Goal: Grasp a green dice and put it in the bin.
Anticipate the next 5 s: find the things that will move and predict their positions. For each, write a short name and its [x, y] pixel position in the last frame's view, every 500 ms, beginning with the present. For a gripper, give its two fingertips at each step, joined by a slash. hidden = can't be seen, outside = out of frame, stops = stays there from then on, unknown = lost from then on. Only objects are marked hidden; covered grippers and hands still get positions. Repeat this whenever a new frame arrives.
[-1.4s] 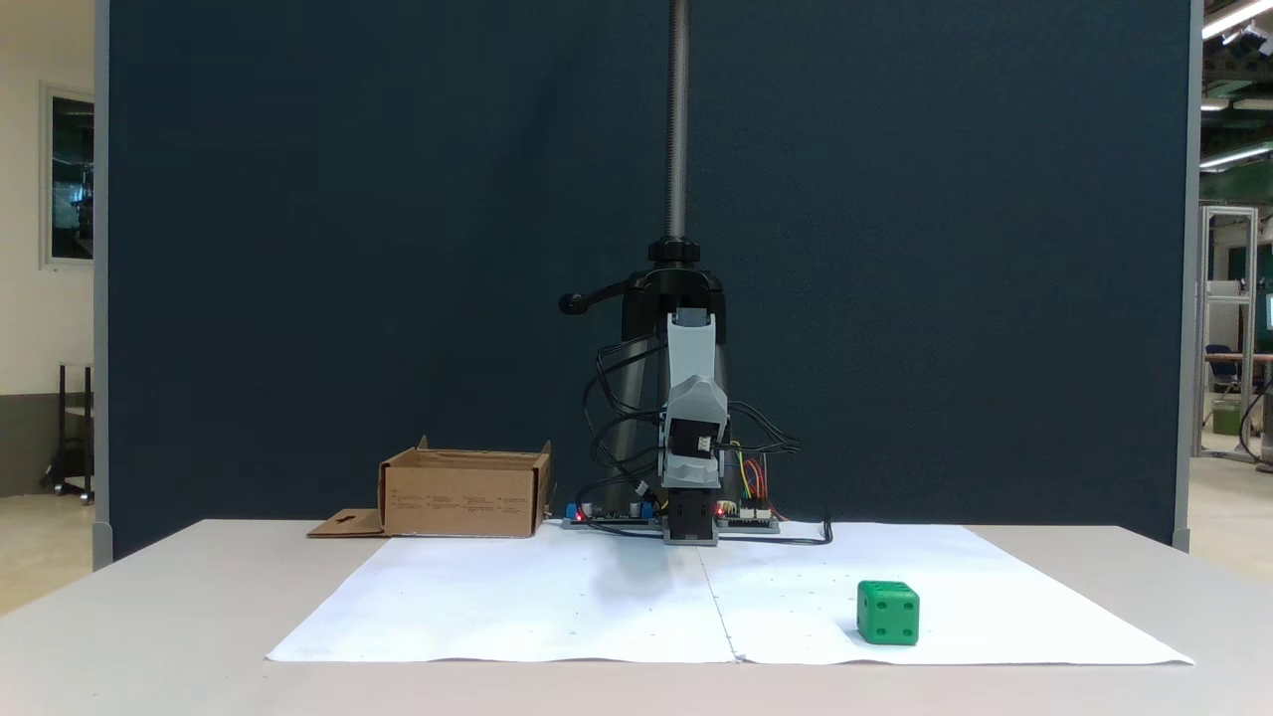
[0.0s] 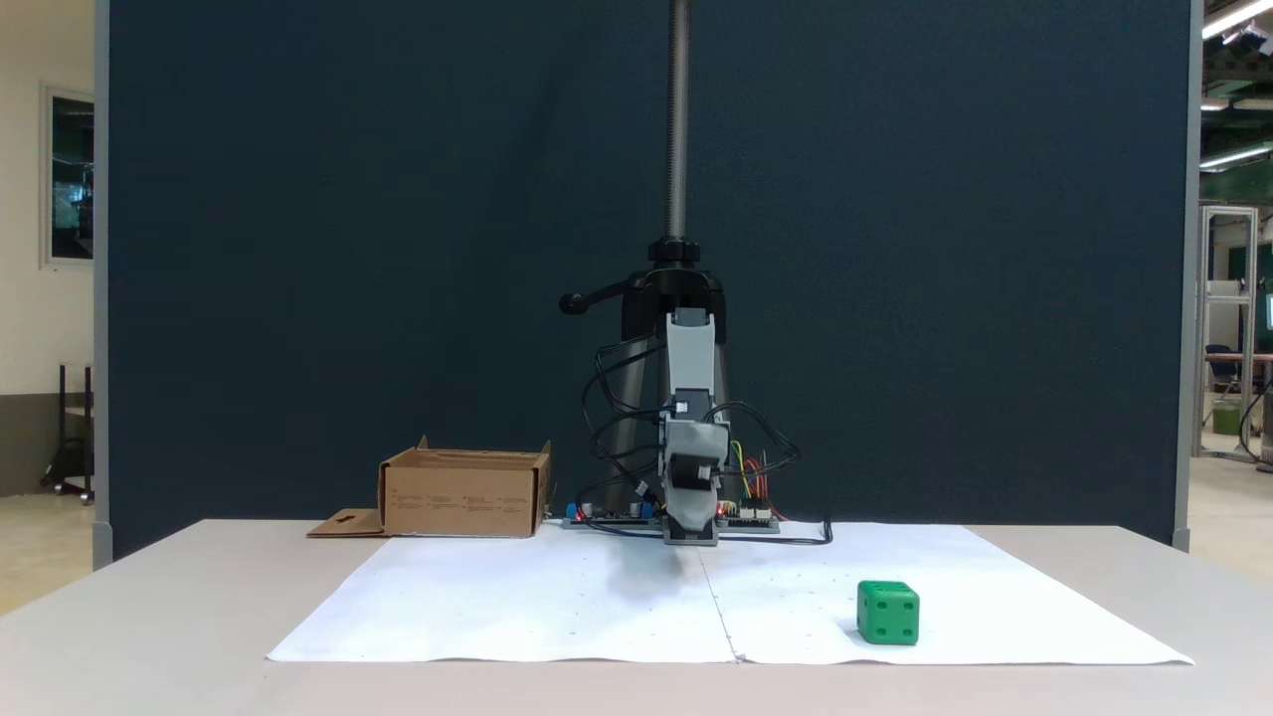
gripper: [707, 418]/[701, 481] [744, 415]/[732, 472] [744, 474]/[737, 499] [747, 469]/[752, 485] [847, 476]/[831, 488] [881, 524]/[858, 528] [883, 538]/[867, 542] [892, 581]/[875, 579] [903, 599]/[886, 593] [914, 619]/[895, 609] [918, 642]/[899, 630]

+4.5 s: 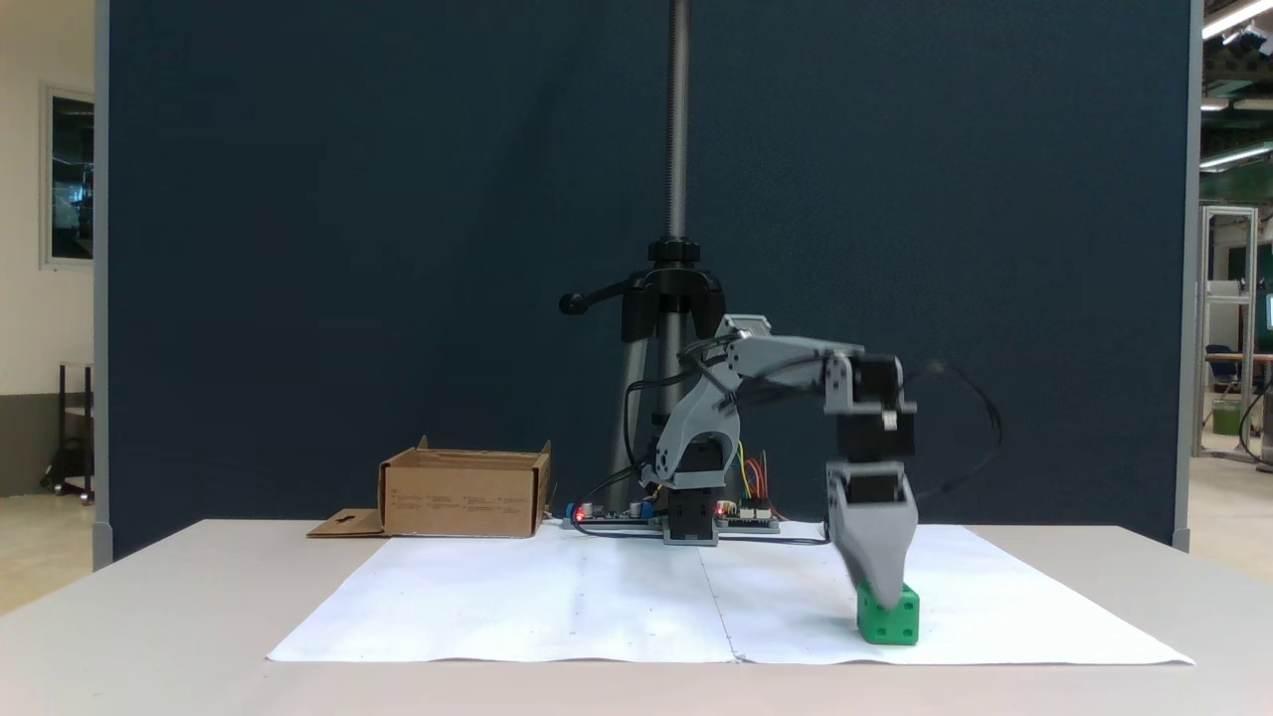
green dice: [887, 613] [887, 613] [887, 611] [887, 611] [887, 611] [886, 609] [881, 606] [828, 552] [667, 440] [537, 381] [484, 375]
gripper: [915, 618]/[896, 608] [917, 640]/[899, 628] [935, 644]/[913, 632] [934, 645]/[913, 634] [932, 646]/[913, 634] [934, 645]/[914, 635] [922, 647]/[908, 638] [896, 636]/[888, 628] [651, 441]/[673, 455] [422, 358]/[451, 379] [409, 363]/[434, 378]

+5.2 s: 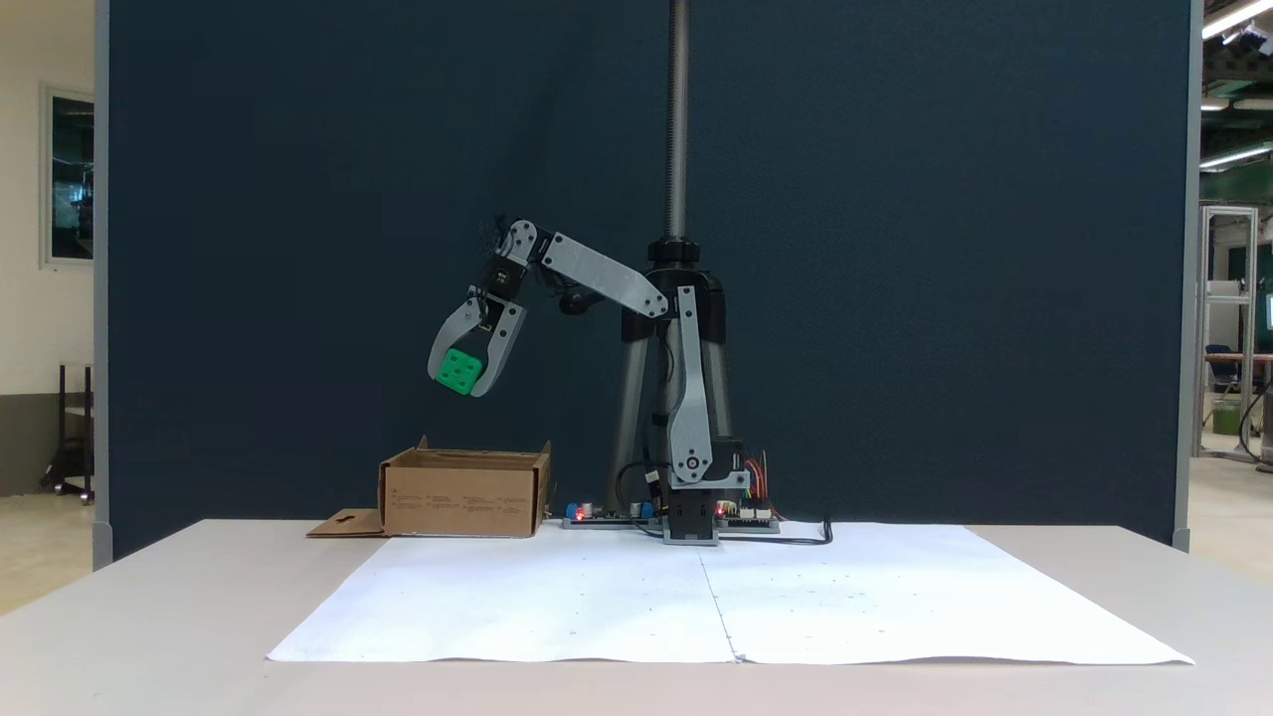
green dice: [459, 372] [459, 428] [481, 454] hidden hidden hidden hidden hidden hidden hidden hidden
gripper: [416, 362]/[439, 377] [422, 429]/[445, 437] [449, 462]/[473, 467] [414, 445]/[440, 456] [396, 398]/[439, 424] [389, 347]/[429, 390] [546, 328]/[562, 387] [700, 358]/[695, 422] [700, 386]/[695, 452] [698, 408]/[694, 473] [696, 378]/[692, 445]

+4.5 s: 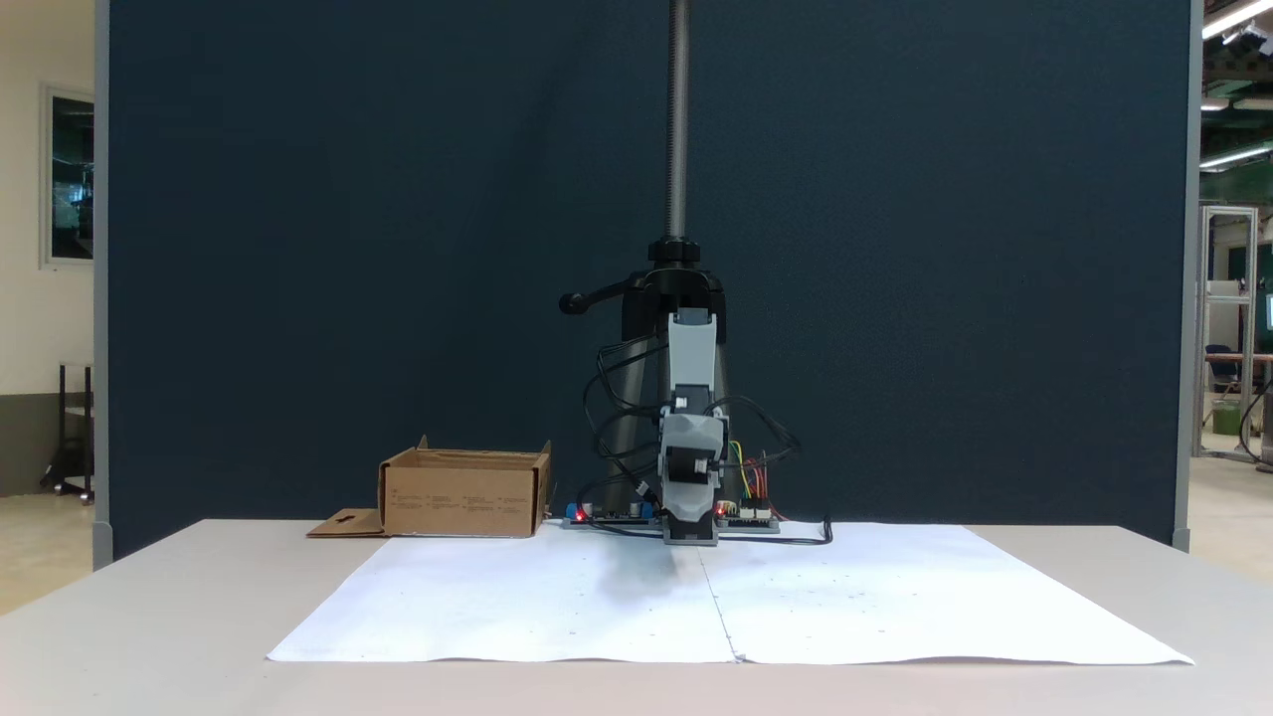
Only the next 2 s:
gripper: [698, 408]/[694, 473] [696, 378]/[692, 445] stops

